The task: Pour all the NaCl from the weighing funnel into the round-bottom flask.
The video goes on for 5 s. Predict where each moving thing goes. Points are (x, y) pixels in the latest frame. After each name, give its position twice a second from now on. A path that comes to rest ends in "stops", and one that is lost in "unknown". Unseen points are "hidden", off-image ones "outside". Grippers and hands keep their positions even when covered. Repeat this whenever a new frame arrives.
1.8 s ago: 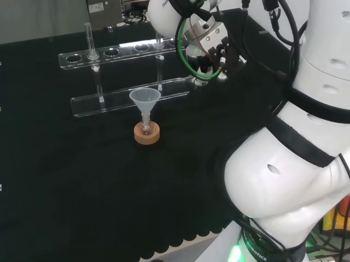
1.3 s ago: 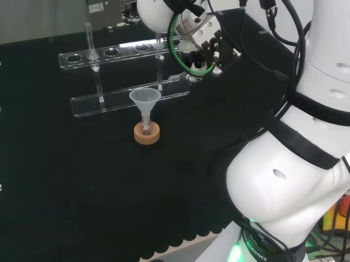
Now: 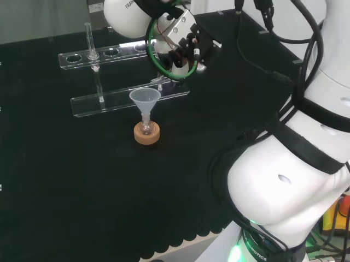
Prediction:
glass weighing funnel: (167, 78) (165, 81) (163, 81) (161, 84) (161, 85) (160, 85) (161, 84) (161, 83) (160, 83) (158, 83) (156, 83)
robot's hand: (179, 79) (178, 81) (177, 80) (175, 83) (175, 82) (173, 81) (172, 77) (173, 74) (169, 74) (168, 74) (166, 73)

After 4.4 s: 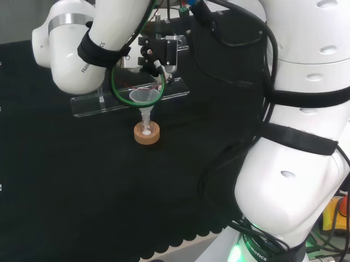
glass weighing funnel: (158, 83) (156, 83) (155, 83) (154, 83) (153, 83) (153, 82) (154, 82) (154, 80) (153, 78) (155, 76) (161, 73)
robot's hand: (168, 73) (166, 73) (165, 72) (164, 71) (162, 68) (161, 67) (163, 66) (163, 66) (164, 66) (168, 65) (174, 68)

